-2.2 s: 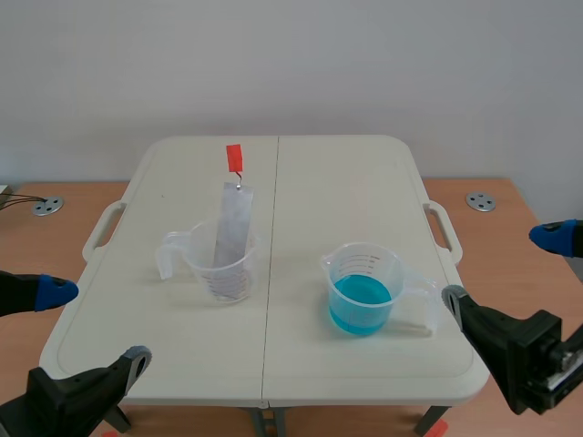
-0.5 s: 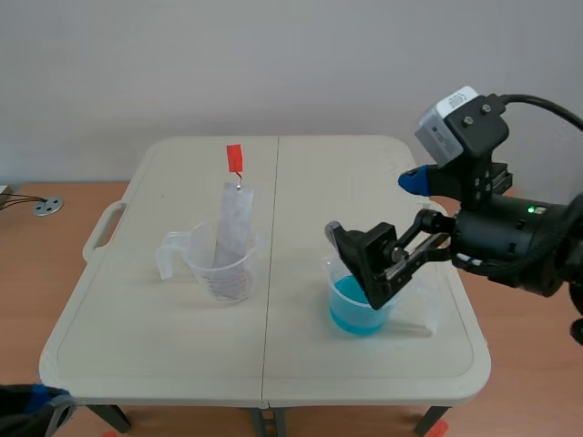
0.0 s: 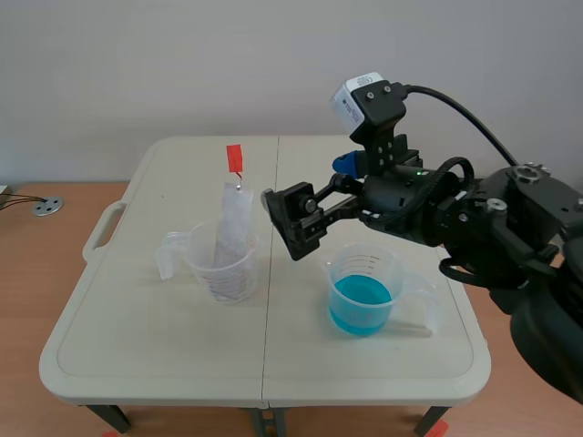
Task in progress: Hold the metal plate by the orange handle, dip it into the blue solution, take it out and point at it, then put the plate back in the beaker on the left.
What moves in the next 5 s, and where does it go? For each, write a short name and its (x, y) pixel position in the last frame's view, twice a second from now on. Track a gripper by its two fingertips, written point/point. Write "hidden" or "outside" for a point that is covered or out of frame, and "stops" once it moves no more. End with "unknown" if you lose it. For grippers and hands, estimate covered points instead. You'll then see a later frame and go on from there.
metal plate with orange handle: (232, 229) (232, 229) (232, 229) (232, 229) (229, 229) (225, 229) (220, 215) (215, 197) (210, 179) (263, 146) (316, 112)
robot's right gripper: (272, 195)/(337, 169) (218, 172)/(282, 157) (188, 170)/(253, 158) (188, 166)/(254, 155) (216, 160)/(230, 158) (221, 158)/(223, 158) (181, 173)/(183, 173) (193, 172)/(195, 171) (188, 111)/(190, 110) (211, 25)/(214, 23) outside

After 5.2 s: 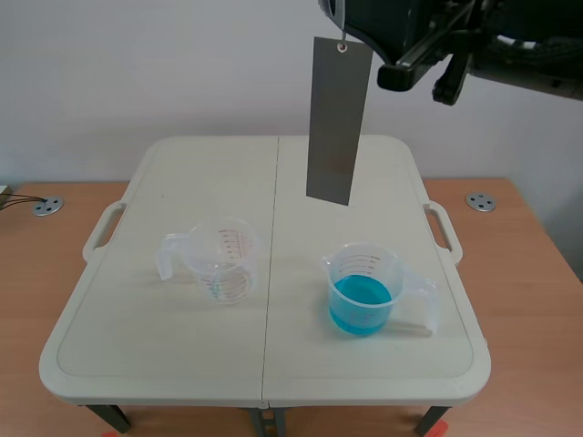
metal plate with orange handle: (337, 98) (369, 120) (402, 141) (408, 146) stops
robot's left gripper: outside outside outside outside outside outside (83, 322)/(83, 322) (196, 259)/(196, 259) (251, 234)/(251, 234) (299, 228)/(299, 228) (336, 222)/(336, 222)
robot's right gripper: outside (414, 22)/(416, 21) (425, 47)/(426, 46) stops

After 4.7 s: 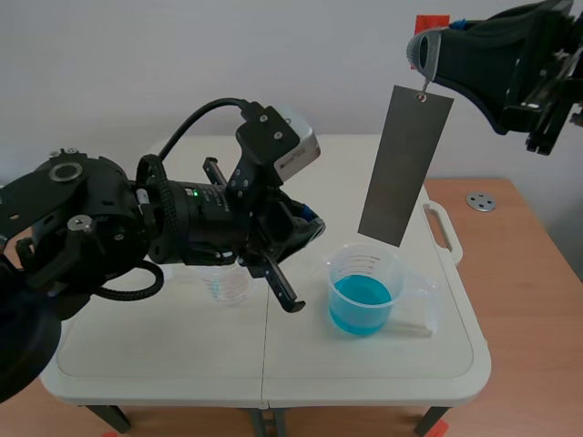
metal plate with orange handle: (408, 146) (408, 146) (408, 147) (409, 147) (409, 147) (409, 149) (406, 157) (386, 187) (378, 219) (372, 248) (367, 258)
robot's left gripper: (317, 227)/(317, 227) (337, 230)/(337, 230) (337, 236)/(337, 236) (337, 236)/(337, 236) (330, 228)/(330, 228) (207, 226)/(207, 226) (79, 340)/(79, 340) outside outside stops
robot's right gripper: (425, 47)/(426, 46) (425, 47)/(426, 47) (425, 47)/(426, 47) (425, 47)/(426, 47) (425, 47)/(426, 47) (425, 49)/(426, 49) (423, 54)/(424, 53) (397, 107)/(399, 106) (380, 156)/(382, 155) (366, 203)/(368, 202) (368, 207)/(370, 206)

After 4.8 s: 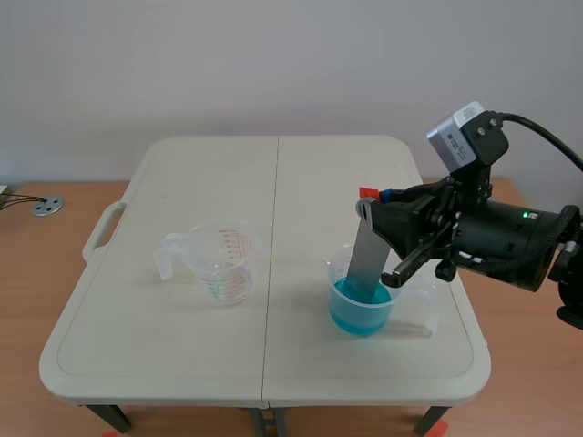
metal plate with orange handle: (367, 258) (367, 258) (367, 259) (367, 259) (368, 258) (369, 256) (378, 224) (392, 185) (393, 171) stops
robot's left gripper: outside outside outside outside outside outside outside outside (60, 297)/(60, 297) (188, 244)/(188, 244) (271, 246)/(271, 246)
robot's right gripper: (368, 207)/(370, 206) (368, 207)/(370, 206) (368, 207)/(370, 206) (369, 207)/(370, 207) (369, 205)/(370, 204) (369, 203)/(370, 202) (387, 163)/(388, 162) (405, 104)/(407, 103) (407, 84)/(409, 83) stops

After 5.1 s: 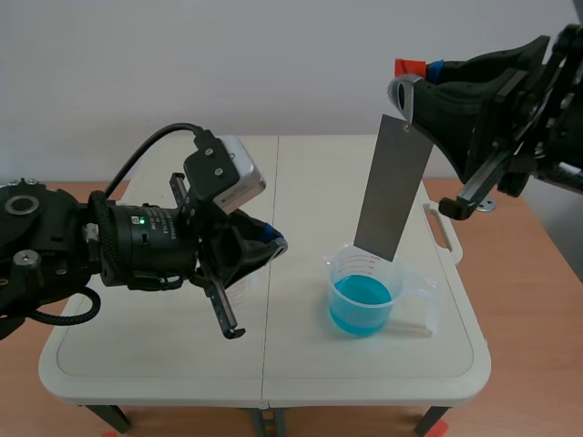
metal plate with orange handle: (393, 170) (393, 170) (393, 170) (393, 170) (393, 170) (393, 170) (393, 170) (390, 123) (334, 76) (265, 74) (229, 92)
robot's left gripper: (280, 245)/(280, 245) (301, 239)/(301, 239) (317, 250)/(317, 250) (319, 242)/(319, 242) (319, 240)/(319, 240) (218, 227)/(218, 227) (90, 334)/(90, 334) outside outside outside outside
robot's right gripper: (407, 84)/(409, 83) (407, 84)/(409, 83) (407, 84)/(409, 83) (407, 84)/(409, 83) (407, 84)/(409, 83) (407, 84)/(409, 83) (407, 84)/(409, 83) (406, 27)/(408, 25) outside outside outside

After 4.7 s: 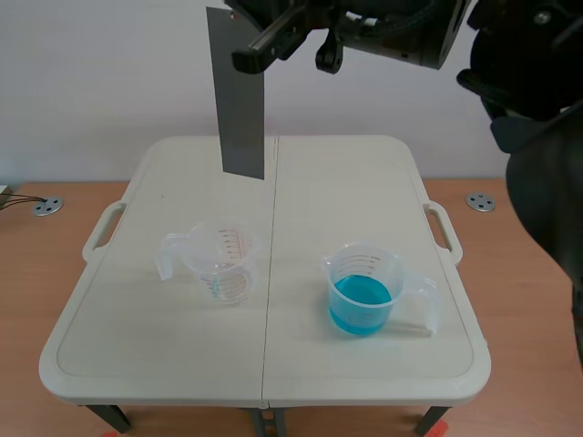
metal plate with orange handle: (238, 74) (223, 104) (209, 135) (190, 157) (188, 163) (200, 187) (208, 218) (214, 243) (218, 242) (234, 231) (236, 230)
robot's left gripper: outside outside outside outside outside outside outside outside outside outside (10, 422)/outside
robot's right gripper: outside (198, 4)/(200, 3) (183, 54)/(185, 53) (164, 75)/(166, 74) (159, 79)/(160, 78) (175, 113)/(177, 113) (186, 155)/(188, 154) (185, 192)/(186, 191) (163, 208)/(199, 181) (181, 192)/(239, 158) (243, 152)/(302, 121)

